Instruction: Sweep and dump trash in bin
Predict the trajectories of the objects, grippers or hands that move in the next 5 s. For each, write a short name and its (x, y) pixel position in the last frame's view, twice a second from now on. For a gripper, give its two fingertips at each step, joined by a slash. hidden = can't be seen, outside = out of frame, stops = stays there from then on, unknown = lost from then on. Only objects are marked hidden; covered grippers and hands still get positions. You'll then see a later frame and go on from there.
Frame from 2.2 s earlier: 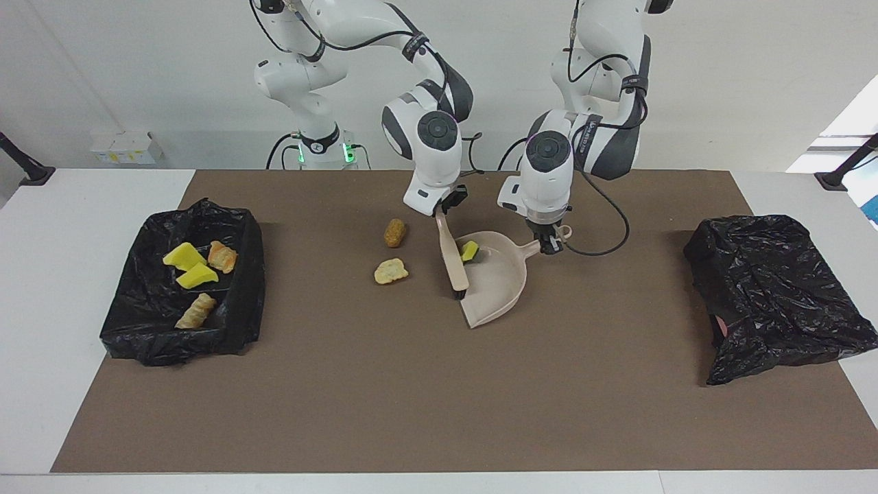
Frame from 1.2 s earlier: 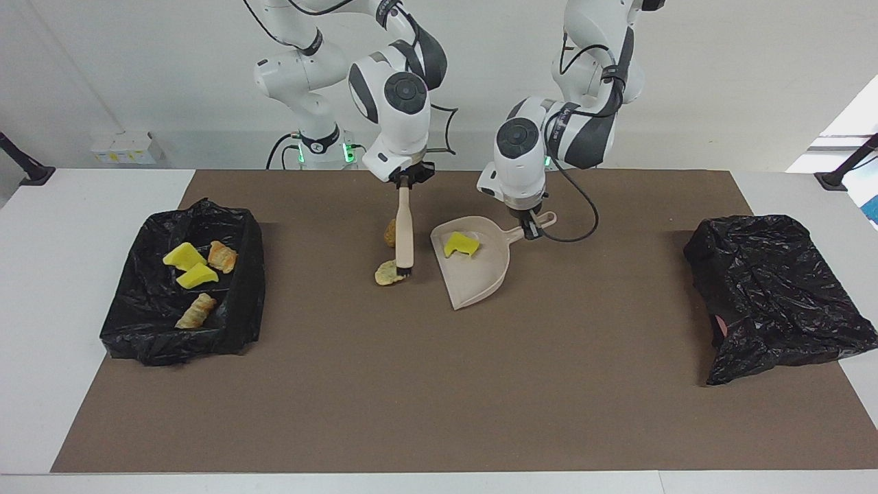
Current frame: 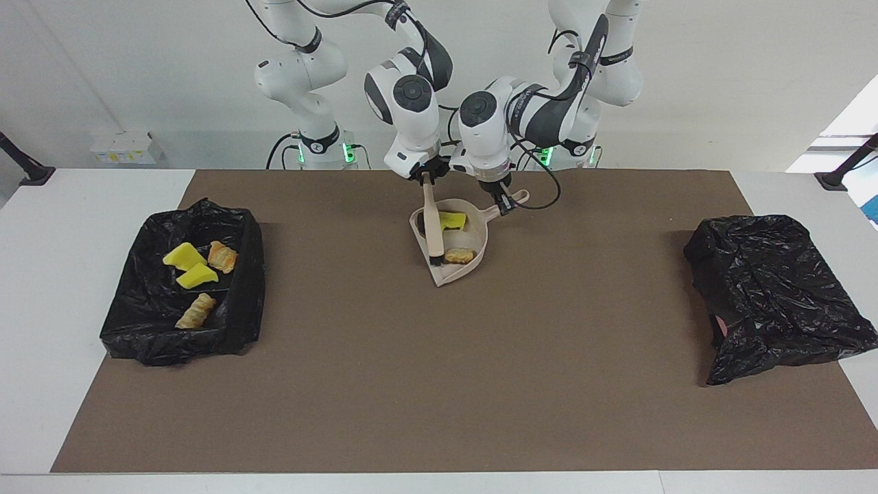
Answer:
beige hand brush: (432, 220) (438, 215) (440, 211) (465, 187) stops
beige dustpan: (454, 239) (460, 248) (491, 269) (544, 284) (607, 279) (674, 251) (736, 229) (801, 242) (838, 249) (859, 249) (848, 253)
yellow sponge piece: (450, 221) (460, 231) (491, 250) (547, 266) (611, 262) (677, 239) (738, 219) (801, 227) (826, 236) (819, 250) (793, 263)
brown oval nugget: (427, 225) (438, 235) (467, 251) (518, 262) (582, 254) (650, 226) (710, 207) (767, 218) (773, 231) (735, 247) (739, 250)
pale pastry piece: (458, 257) (470, 265) (503, 285) (558, 304) (620, 302) (681, 277) (742, 252) (810, 264) (823, 282) (766, 305) (764, 306)
robot's left gripper: (499, 205)/(504, 214) (508, 219)/(513, 227) (542, 240)/(547, 249) (602, 257)/(608, 268) (678, 259)/(683, 271) (748, 244)/(752, 256) (814, 222)/(817, 234) outside outside outside outside
robot's right gripper: (422, 184)/(431, 183) (427, 178)/(437, 177) (433, 174)/(442, 173) (459, 154)/(468, 153) (456, 158)/(465, 158) (454, 163)/(463, 163) (448, 163)/(466, 163) (443, 173)/(467, 175) (397, 194)/(432, 198) (324, 187)/(364, 193) (276, 174)/(320, 183)

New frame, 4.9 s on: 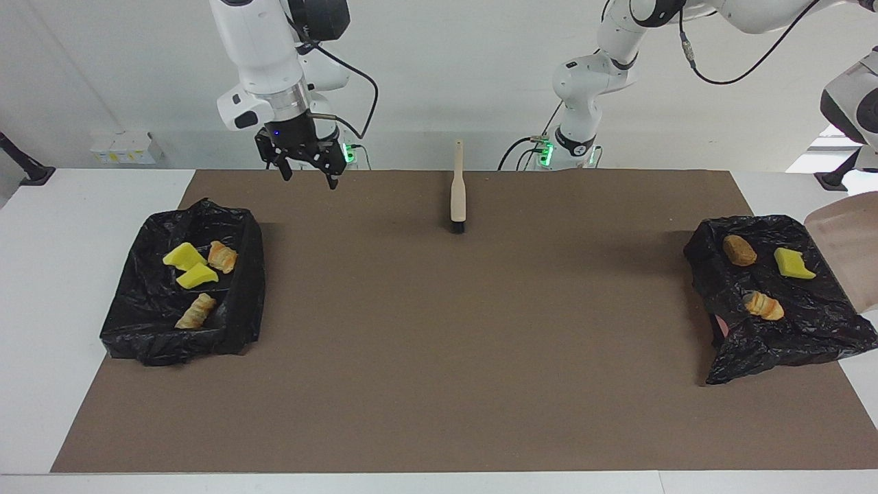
beige dustpan: (861, 251) (806, 258) (739, 277) (657, 292) (587, 290) (498, 310) (460, 323) (452, 325) stops
robot's left gripper: outside outside (801, 221)/(815, 232) (686, 224)/(701, 230) (591, 221)/(606, 224) (504, 247)/(517, 250) (460, 265)/(472, 268) (461, 268)/(496, 273) (533, 279)/(571, 281) (610, 261)/(650, 264) (682, 226)/(724, 224)
robot's right gripper: (290, 178)/(332, 186) (253, 162)/(300, 172) (234, 155)/(281, 166) (228, 161)/(276, 172) (224, 163)/(273, 171) (223, 165)/(274, 171) (229, 167)/(279, 170) stops

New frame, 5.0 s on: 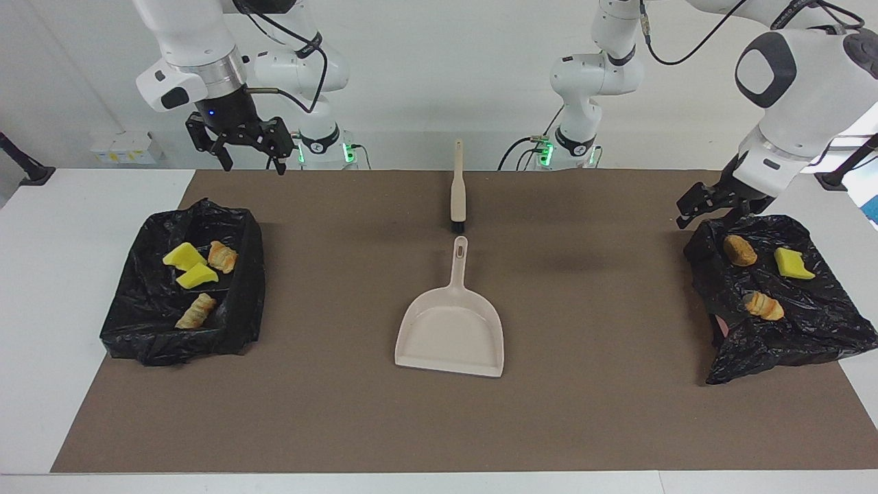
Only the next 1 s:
robot's left gripper: (684, 224)/(726, 222) (683, 187)/(727, 186) (679, 188)/(723, 187)

